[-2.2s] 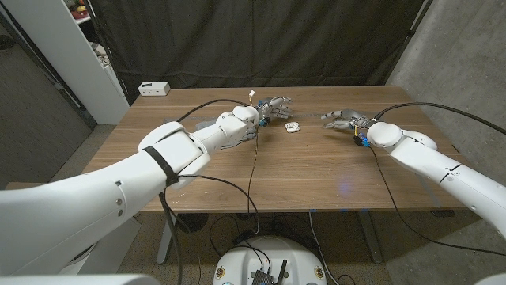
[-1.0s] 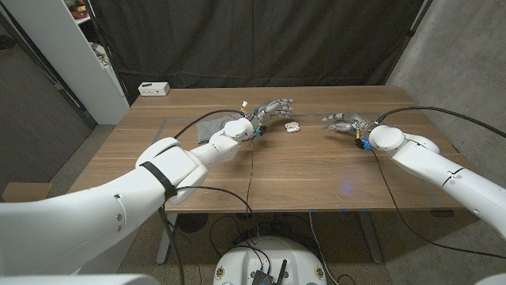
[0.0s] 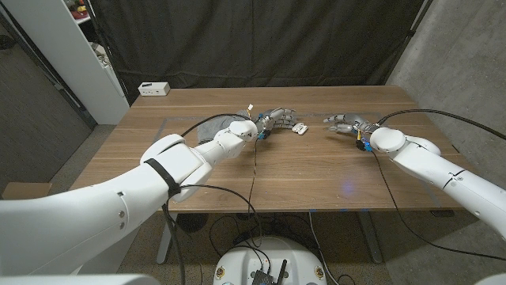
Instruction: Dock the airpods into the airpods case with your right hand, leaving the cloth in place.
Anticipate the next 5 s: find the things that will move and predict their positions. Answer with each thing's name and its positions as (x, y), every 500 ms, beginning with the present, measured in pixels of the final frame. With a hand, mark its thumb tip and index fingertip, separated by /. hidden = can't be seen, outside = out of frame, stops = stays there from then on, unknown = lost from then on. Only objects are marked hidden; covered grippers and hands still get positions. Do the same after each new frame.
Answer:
white AirPods case: (300, 128) (301, 129) (302, 129) (303, 129) (303, 130) (304, 132) (305, 134) (308, 139) stops
left robot hand: (287, 114)/(296, 112) (288, 112)/(297, 108) (289, 109)/(298, 105) (292, 110)/(300, 106) (298, 113)/(304, 109) (302, 116)/(308, 112) (305, 119)/(312, 114) (310, 123)/(318, 120) (300, 110)/(310, 106) (291, 95)/(302, 89) (279, 84)/(290, 78)
right robot hand: (327, 129)/(323, 120) (326, 129)/(322, 120) (325, 129)/(321, 120) (325, 130)/(323, 121) (328, 131)/(326, 122) (330, 132)/(328, 123) (331, 134)/(329, 124) (332, 134)/(330, 125) (328, 133)/(326, 124) (323, 134)/(320, 125) (317, 136)/(315, 128)

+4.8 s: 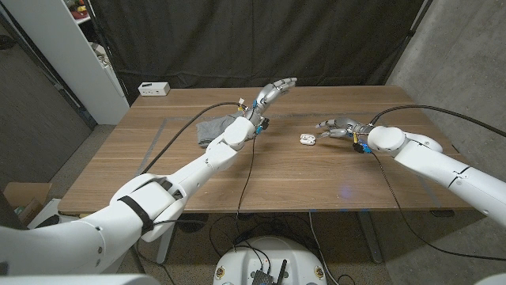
left robot hand: (285, 84)/(296, 78) (270, 84)/(279, 77) (257, 83)/(265, 75) (249, 81)/(261, 73) (242, 80)/(253, 73) (239, 80)/(250, 73) (240, 81)/(252, 75) (242, 82)/(254, 76) stops

